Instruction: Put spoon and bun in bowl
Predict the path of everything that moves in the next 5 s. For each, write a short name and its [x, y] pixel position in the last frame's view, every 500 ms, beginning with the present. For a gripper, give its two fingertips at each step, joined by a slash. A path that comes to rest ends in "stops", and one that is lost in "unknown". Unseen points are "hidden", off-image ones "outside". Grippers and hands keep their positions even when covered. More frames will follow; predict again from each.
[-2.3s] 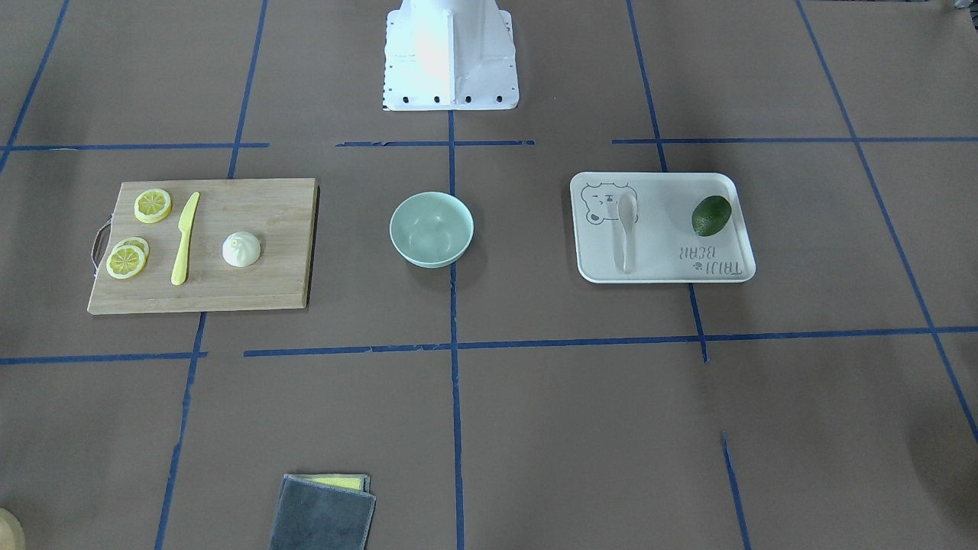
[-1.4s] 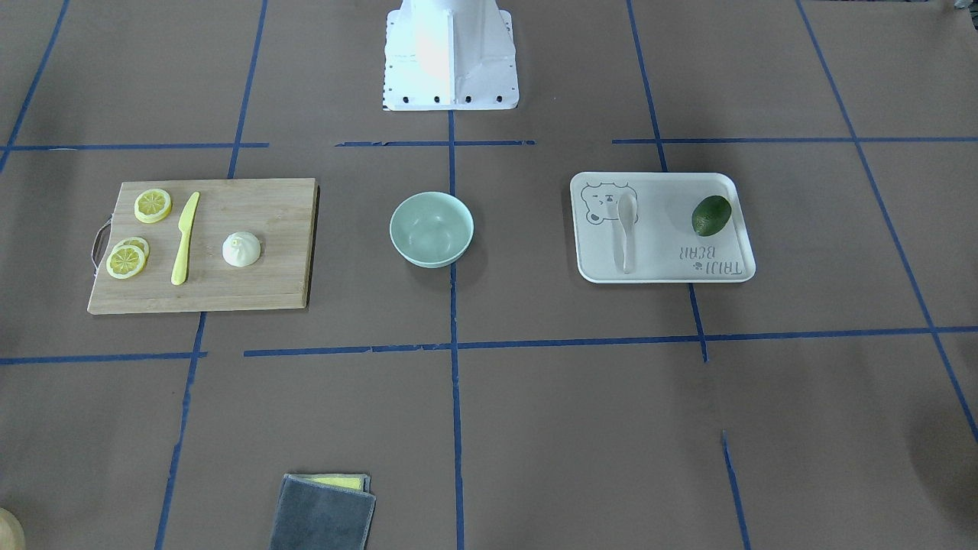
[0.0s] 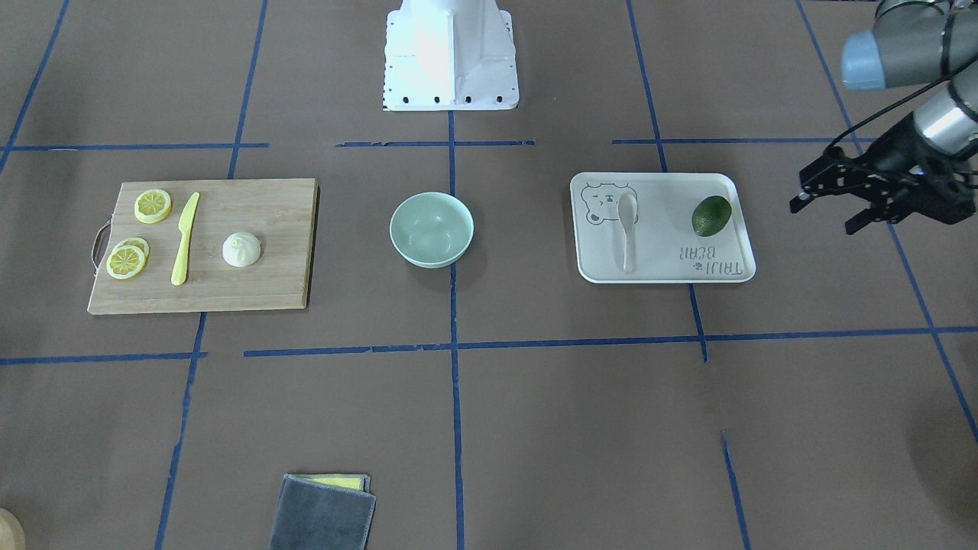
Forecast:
white spoon: [627, 229] [627, 229] [627, 229] [627, 229] hidden hidden [494, 234] [444, 243] [439, 245] stops
robot's left gripper: [845, 230]/[793, 210] [708, 251]/[659, 237] [659, 257]/[616, 247] [646, 251]/[609, 243] [626, 249]/[616, 247] [591, 243]/[582, 241] [486, 241]/[476, 240] [441, 253]/[432, 251] [438, 253]/[425, 250] [494, 255]/[447, 243] [564, 265]/[519, 255]
robot's right gripper: outside outside outside outside outside outside outside outside outside [44, 233]/outside [226, 255]/[171, 261]

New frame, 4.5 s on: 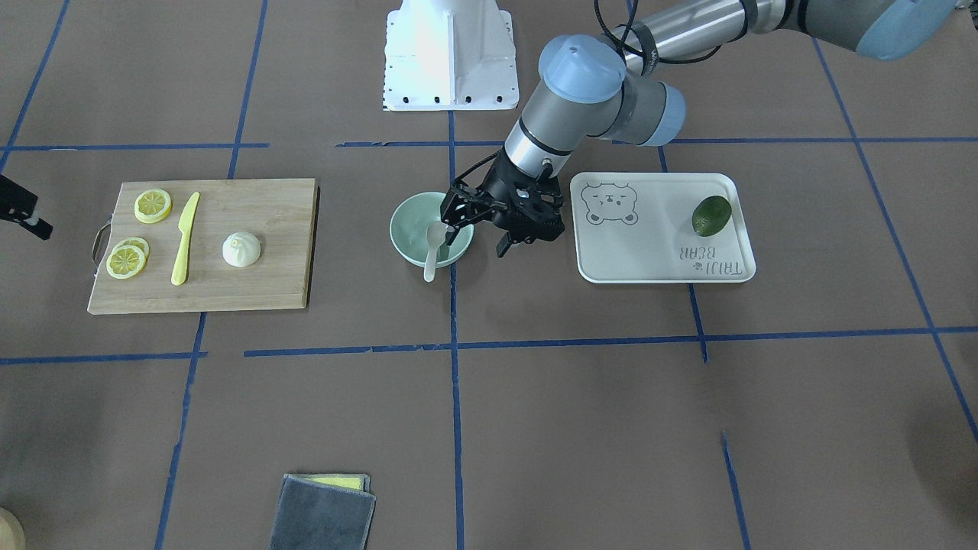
white bun: [241, 249] [241, 249] [241, 249] [246, 247] [254, 243] [266, 240] [316, 237] [367, 235] [413, 232] stops
robot's left gripper: [494, 255]/[447, 243] [564, 265]/[519, 255] [577, 262]/[532, 252] [578, 262]/[532, 252] [577, 262]/[532, 252] [585, 253]/[539, 241] [628, 239]/[582, 226] [636, 239]/[588, 227] [672, 250]/[619, 237] [866, 271]/[799, 253] outside
robot's right gripper: [44, 233]/outside [226, 255]/[171, 261] [271, 251]/[216, 251] [265, 249]/[216, 248] [248, 250]/[224, 249] [276, 234]/[269, 234] [402, 213]/[390, 213] [443, 212]/[416, 210] [447, 211]/[396, 207] [324, 229]/[263, 226] [132, 246]/[60, 247]

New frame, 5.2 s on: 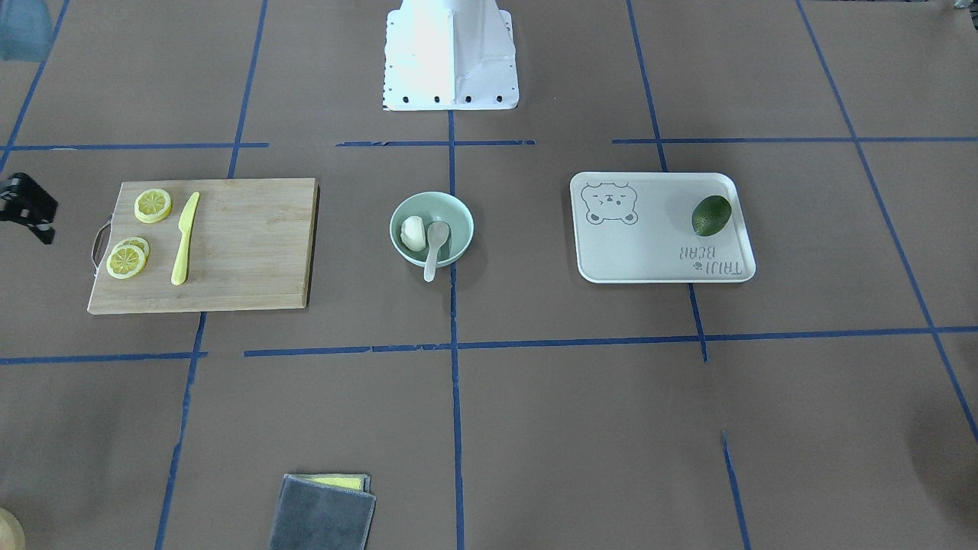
robot's right gripper: [49, 238]/outside outside outside outside outside outside outside outside outside outside outside

